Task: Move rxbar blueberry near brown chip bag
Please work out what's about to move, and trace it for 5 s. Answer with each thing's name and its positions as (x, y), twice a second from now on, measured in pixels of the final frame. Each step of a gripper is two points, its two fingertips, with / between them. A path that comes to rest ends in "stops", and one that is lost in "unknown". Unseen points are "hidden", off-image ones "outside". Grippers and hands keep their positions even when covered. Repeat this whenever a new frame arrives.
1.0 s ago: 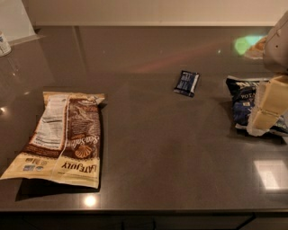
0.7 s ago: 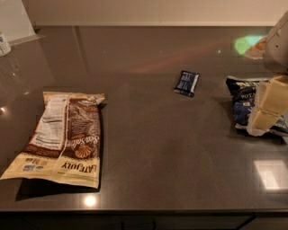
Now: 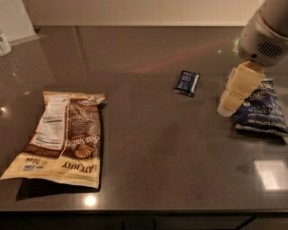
robot gripper: (223, 114)/(248, 52) (202, 93)/(245, 52) (189, 82)/(239, 54) (177, 77)/(230, 60) (168, 75)/(221, 64) (163, 78)/(216, 69) (164, 80)/(211, 73) (168, 82)/(206, 77) (172, 84)/(202, 81) (174, 82)/(196, 79) (176, 80)/(191, 77)

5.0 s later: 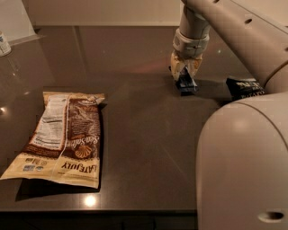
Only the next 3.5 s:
blue rxbar blueberry bar: (184, 79) (166, 78) (148, 82) (137, 89) (132, 95) (129, 101) (128, 106) (126, 110)
robot gripper: (176, 80)/(191, 77) (159, 78)/(175, 74) (142, 83)/(157, 77) (131, 90)/(146, 84) (126, 96)/(140, 90) (123, 102)/(138, 95) (114, 106)/(142, 94) (101, 109)/(149, 92)

